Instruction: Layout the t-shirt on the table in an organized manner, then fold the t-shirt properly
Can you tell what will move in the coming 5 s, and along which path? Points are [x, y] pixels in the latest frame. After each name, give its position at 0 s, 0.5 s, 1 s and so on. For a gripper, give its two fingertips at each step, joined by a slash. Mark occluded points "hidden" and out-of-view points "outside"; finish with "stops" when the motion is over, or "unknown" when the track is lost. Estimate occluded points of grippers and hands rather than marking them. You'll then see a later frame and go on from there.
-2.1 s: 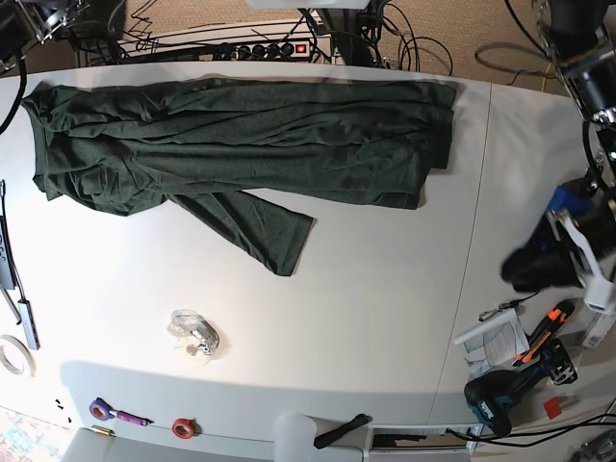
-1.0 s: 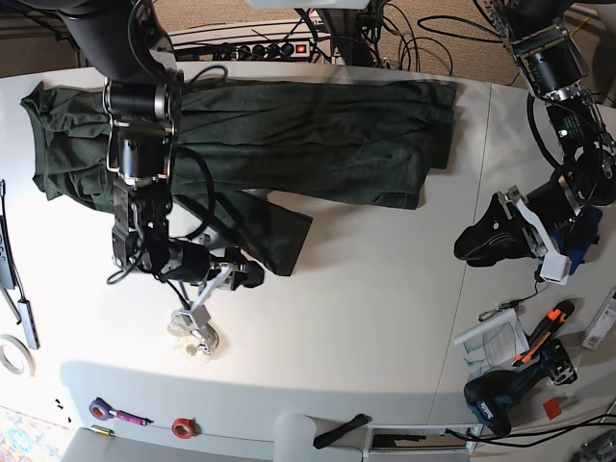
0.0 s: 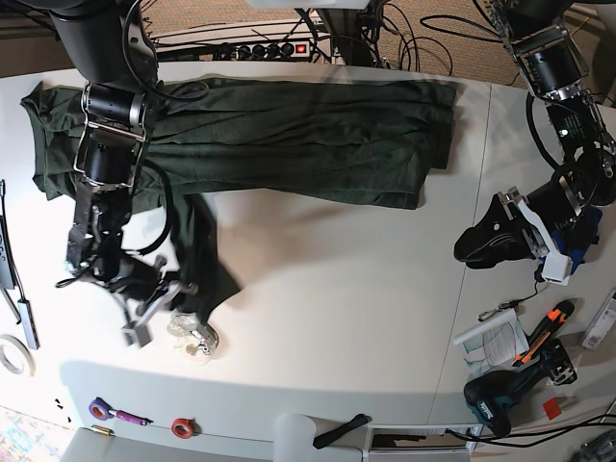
dark green t-shirt: [230, 152] [221, 154] [213, 156] [212, 155] [213, 154] [217, 152] [223, 149] [230, 144] [237, 139] stops
robot's left gripper: [462, 267]/[451, 261] [444, 270]/[435, 264] [383, 253]/[374, 243] [401, 270]/[391, 262] [362, 284]/[352, 265] [334, 280]/[321, 257] [340, 289]/[326, 267] [351, 301]/[334, 281] [352, 293]/[335, 274] [363, 323]/[345, 303] [422, 328]/[404, 309]
robot's right gripper: [191, 288]/[190, 288] [105, 345]/[104, 345] outside outside outside [27, 309]/[26, 310] [79, 289]/[78, 291] [176, 201]/[175, 202] [242, 116]/[241, 118] [278, 150]/[276, 152] [355, 154]/[354, 155]

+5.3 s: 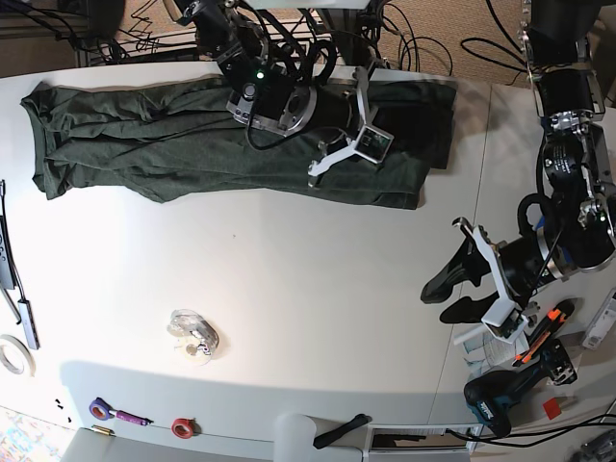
dark green t-shirt: [239, 138] [239, 138] [238, 138] [237, 138] [222, 139] [197, 140] [177, 139] [166, 139] stops
robot's left gripper: [434, 323]/[416, 304] [451, 324]/[431, 311] [529, 244]/[501, 239] [455, 135]/[424, 131] [386, 144]/[354, 137] [346, 178]/[343, 175] [209, 156]/[206, 152] [175, 148]/[173, 144] [149, 144]/[138, 123] [167, 213]/[155, 185] [286, 193]/[261, 167]
robot's right gripper: [381, 138]/[380, 140] [360, 196]/[338, 220] [56, 248]/[29, 247] outside outside outside outside stops

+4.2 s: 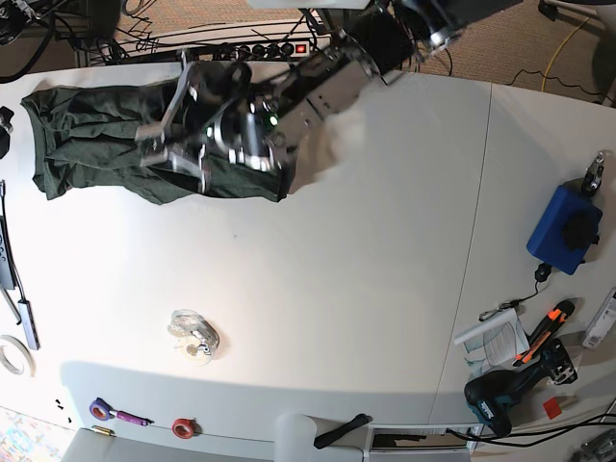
robot's left gripper: [136, 130]/[130, 106] [257, 224]/[238, 200] [277, 194]/[252, 169] [242, 192]/[225, 176] [180, 200]/[179, 199] [125, 167]/[124, 165] [149, 193]/[145, 183] [148, 251]/[127, 210] [146, 246]/[125, 205] [150, 251]/[129, 210] [182, 283]/[154, 247]
robot's right gripper: outside outside outside outside outside outside outside outside [15, 156]/[4, 142] [48, 160]/[43, 146] [50, 159]/[50, 158]

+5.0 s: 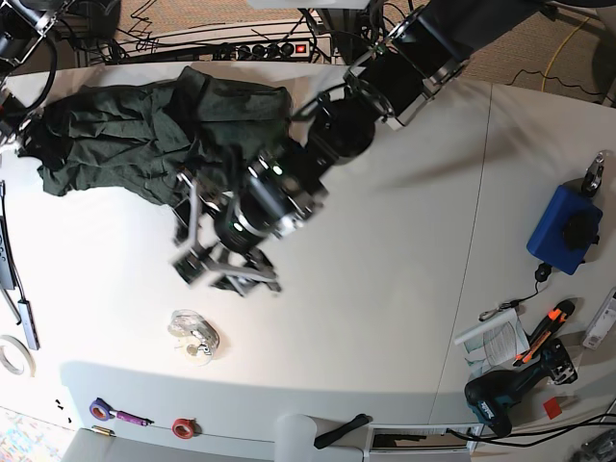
dark green t-shirt: [167, 135] [189, 138] [207, 139] [221, 136] [225, 136] [225, 136] [225, 136] [227, 135] [231, 135] [236, 136] [243, 133]
robot's left gripper: [182, 283]/[154, 247] [300, 313]/[264, 289] [322, 272]/[288, 250] [322, 272]/[287, 249] [322, 272]/[287, 249] [322, 272]/[287, 249] [322, 272]/[287, 249] [321, 271]/[286, 249] [320, 266]/[286, 244] stops
robot's right gripper: [50, 159]/[50, 158] [72, 189]/[70, 189] [158, 157]/[155, 158] [243, 144]/[240, 146] [186, 178]/[159, 191] [165, 161]/[147, 168] [170, 164]/[169, 165] [163, 172]/[139, 181] [164, 164]/[162, 165] [201, 125]/[200, 127] [262, 82]/[260, 84]

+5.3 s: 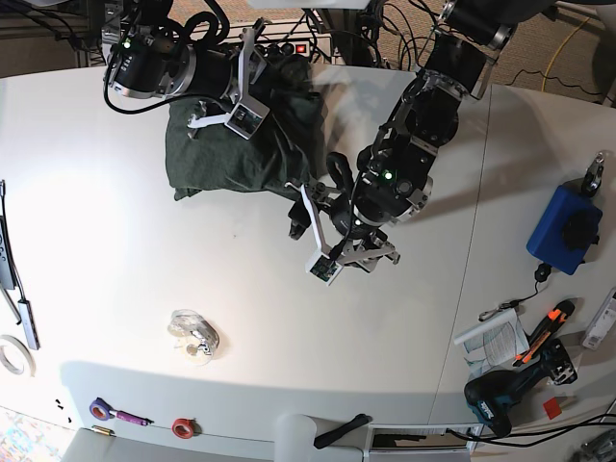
dark green t-shirt: [245, 129] [245, 127] [245, 127] [245, 126] [248, 141] [250, 155] [252, 161] [254, 162] [258, 165] [262, 169] [259, 172]
robot's left gripper: [319, 267]/[284, 245] [252, 223]/[234, 192] [200, 118]/[200, 117] [182, 125]/[181, 124] [227, 120]/[226, 120] [273, 195]/[273, 194] [222, 197]/[222, 197] [235, 132]/[234, 131] [250, 129]/[249, 128] [299, 144]/[298, 143] [267, 177]/[267, 176]
robot's right gripper: [270, 77]/[258, 94] [174, 184]/[173, 185] [173, 185]/[172, 185] [185, 181]/[185, 181] [183, 174]/[182, 174] [166, 153]/[165, 153] [176, 159]/[176, 159] [197, 169]/[197, 169] [233, 149]/[233, 149] [234, 154]/[234, 154] [244, 187]/[243, 188]

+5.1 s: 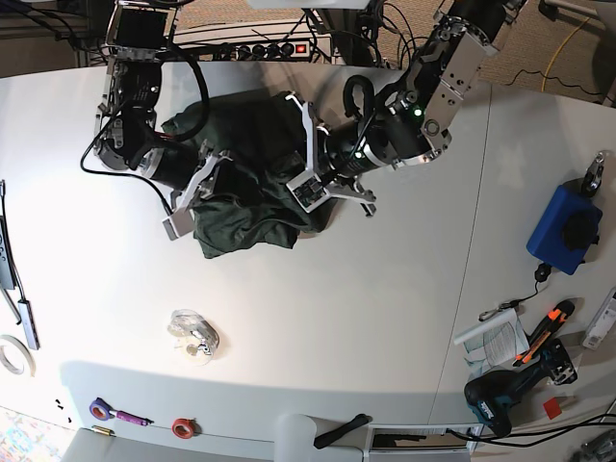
dark green t-shirt: [257, 172] [194, 176] [131, 180] [73, 181] [77, 183] [79, 183] [72, 181] [57, 166] stops
robot's left gripper: [265, 185]/[265, 184] [304, 214]/[303, 214] [305, 213]/[305, 212] [306, 212]/[305, 212] [306, 212]/[305, 211] [304, 211]/[304, 211] [302, 210]/[302, 209] [302, 209]/[302, 209] [302, 210]/[301, 210] [295, 206]/[295, 206] [296, 206]/[295, 205]
robot's right gripper: [245, 191]/[244, 191] [286, 156]/[286, 156] [172, 173]/[171, 173] [80, 162]/[79, 162] [132, 180]/[131, 180] [133, 187]/[132, 187] [115, 225]/[114, 225] [57, 217]/[57, 217] [73, 289]/[73, 289] [17, 186]/[17, 186] [42, 152]/[42, 152]

